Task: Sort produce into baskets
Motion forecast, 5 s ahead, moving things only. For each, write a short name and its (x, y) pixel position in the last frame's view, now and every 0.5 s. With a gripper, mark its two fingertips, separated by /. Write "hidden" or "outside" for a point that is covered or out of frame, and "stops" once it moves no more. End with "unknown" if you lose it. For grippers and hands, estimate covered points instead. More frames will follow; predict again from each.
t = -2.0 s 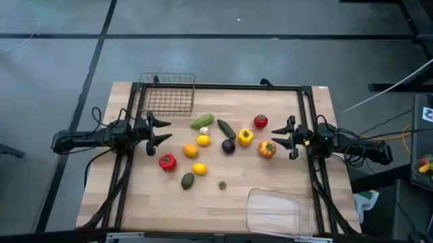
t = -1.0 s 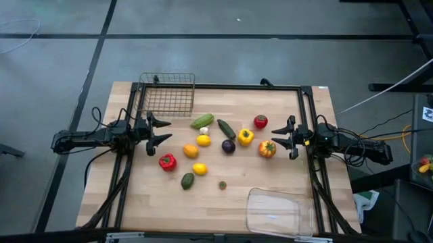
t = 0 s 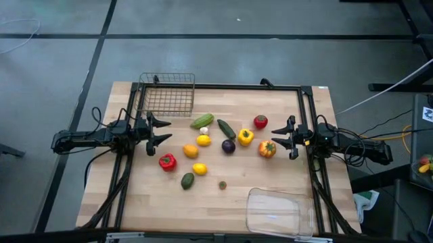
robot's left gripper: (171, 125)/(172, 135) (172, 126)/(172, 134) (167, 118)/(167, 127) (172, 118)/(174, 128) (161, 142)/(168, 146) (159, 147)/(167, 152) (160, 154)/(168, 166) stops

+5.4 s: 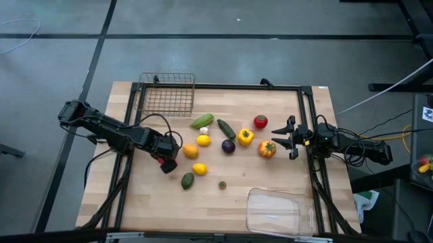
red bell pepper: (166, 160) (174, 134) (182, 108) (185, 92) stops
robot's left gripper: (163, 152)/(171, 164) (166, 151)/(174, 161) (184, 121)/(193, 128) (178, 85)/(190, 87) (176, 90)/(189, 91) (175, 93)/(187, 95) (176, 93)/(188, 95) (175, 92)/(190, 94) (176, 89)/(190, 92) (181, 84)/(194, 86) (196, 107)/(204, 118)

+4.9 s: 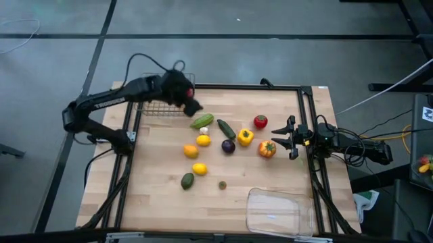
robot's left gripper: (193, 101)/(203, 110) (202, 130)/(206, 146) (213, 140)/(218, 158) (210, 125)/(220, 138) (197, 126)/(211, 133) (197, 132)/(212, 136) (199, 131)/(213, 134) (202, 132)/(210, 134) (203, 132)/(210, 134) (206, 132)/(213, 135) (212, 118)/(220, 120)

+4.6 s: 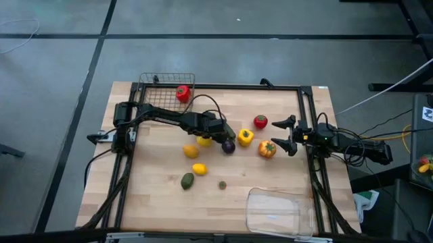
robot's left gripper: (209, 132)/(216, 134) (208, 111)/(216, 114) (179, 91)/(187, 93) (177, 96)/(185, 100) (181, 97)/(188, 101) (179, 96)/(186, 99) (181, 95)/(189, 100) (180, 94)/(190, 100) (183, 87)/(193, 93) (204, 88)/(213, 97) (220, 116)/(226, 127)

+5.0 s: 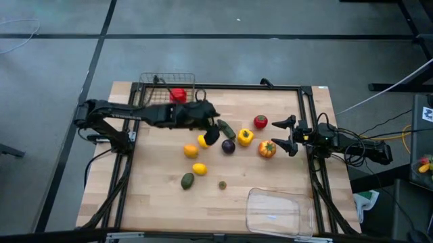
orange heirloom tomato: (267, 149) (267, 149) (267, 149) (267, 149) (267, 149) (266, 149) (264, 149) (262, 149) (258, 154) (264, 179) (276, 199)
robot's left gripper: (220, 116)/(226, 127) (223, 130)/(227, 142) (223, 134)/(227, 145) stops
robot's right gripper: (271, 139)/(272, 124) (271, 141)/(271, 126) (273, 133)/(275, 119) (269, 137)/(273, 124) (267, 150)/(271, 137) (267, 154)/(271, 141) (264, 154)/(268, 142) (263, 157)/(265, 145) (257, 162)/(256, 150) (267, 192)/(262, 177) (278, 211)/(274, 194)

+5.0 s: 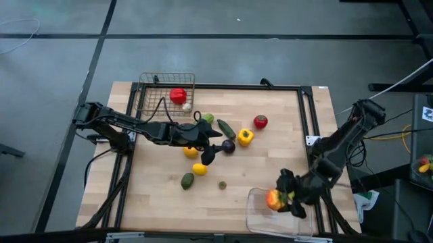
robot's right gripper: (278, 211)/(274, 194) (276, 214)/(274, 197) (276, 215)/(274, 197) (276, 216)/(274, 197) (279, 217)/(275, 198) (265, 177)/(267, 159) (257, 128)/(267, 117) (255, 120)/(265, 112) (254, 124)/(265, 116) stops

